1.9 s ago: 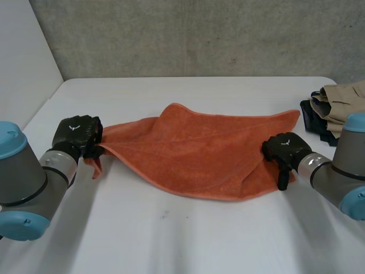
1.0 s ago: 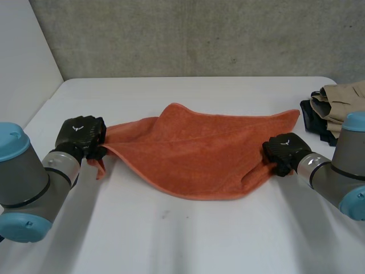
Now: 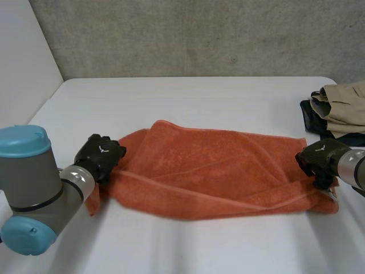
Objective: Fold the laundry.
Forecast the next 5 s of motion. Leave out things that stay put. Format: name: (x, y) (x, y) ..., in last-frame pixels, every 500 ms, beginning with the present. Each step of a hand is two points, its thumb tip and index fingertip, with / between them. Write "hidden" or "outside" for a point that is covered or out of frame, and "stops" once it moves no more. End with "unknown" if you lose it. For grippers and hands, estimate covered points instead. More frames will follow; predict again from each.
orange towel: (212, 172) (210, 173) (207, 169) (201, 152) (195, 135) (196, 151) (201, 163) (198, 155) (198, 155) (226, 158) (216, 154)
left robot hand: (106, 179)/(120, 158) (80, 200)/(92, 173) (68, 197)/(83, 170) (79, 183)/(92, 158) (90, 169)/(101, 145) (76, 192)/(95, 165) (88, 169)/(104, 144) (119, 127)/(129, 94) (110, 163)/(124, 117) (106, 159)/(119, 111) (86, 149)/(95, 98)
right robot hand: (319, 185)/(305, 170) (325, 191)/(309, 174) (333, 194)/(312, 172) (317, 180)/(299, 158) (302, 166)/(286, 144) (323, 179)/(302, 157) (323, 160)/(307, 141) (307, 128)/(297, 89) (313, 183)/(300, 145) (364, 168)/(359, 153) (232, 140)/(212, 114)

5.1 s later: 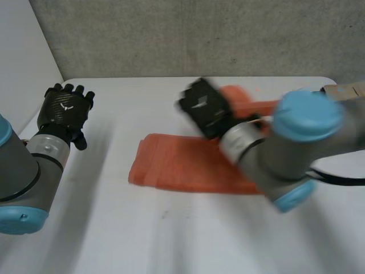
orange towel: (214, 153) (195, 162) (195, 162) (199, 163) (214, 167) (204, 169) (204, 170) (204, 170) (204, 170) (223, 148) (270, 92)
left robot hand: (82, 147)/(91, 95) (119, 146)/(132, 95) (160, 168)/(173, 122) (135, 157)/(144, 113) (137, 162)/(149, 113) (135, 152)/(146, 98) (167, 167)/(177, 114) (167, 179)/(182, 127) (173, 149)/(200, 90) (173, 149)/(199, 89) (172, 147)/(197, 86)
right robot hand: (205, 134)/(182, 106) (213, 155)/(190, 110) (247, 196)/(234, 150) (255, 192)/(242, 158) (259, 192)/(242, 167) (191, 189)/(174, 159) (231, 175)/(221, 125) (228, 197)/(213, 150) (216, 203)/(197, 152) (233, 181)/(217, 137) (286, 114)/(274, 78)

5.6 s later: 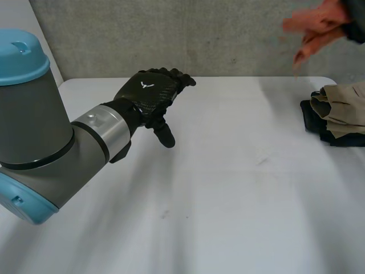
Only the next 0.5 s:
orange towel: (326, 26) (349, 95)

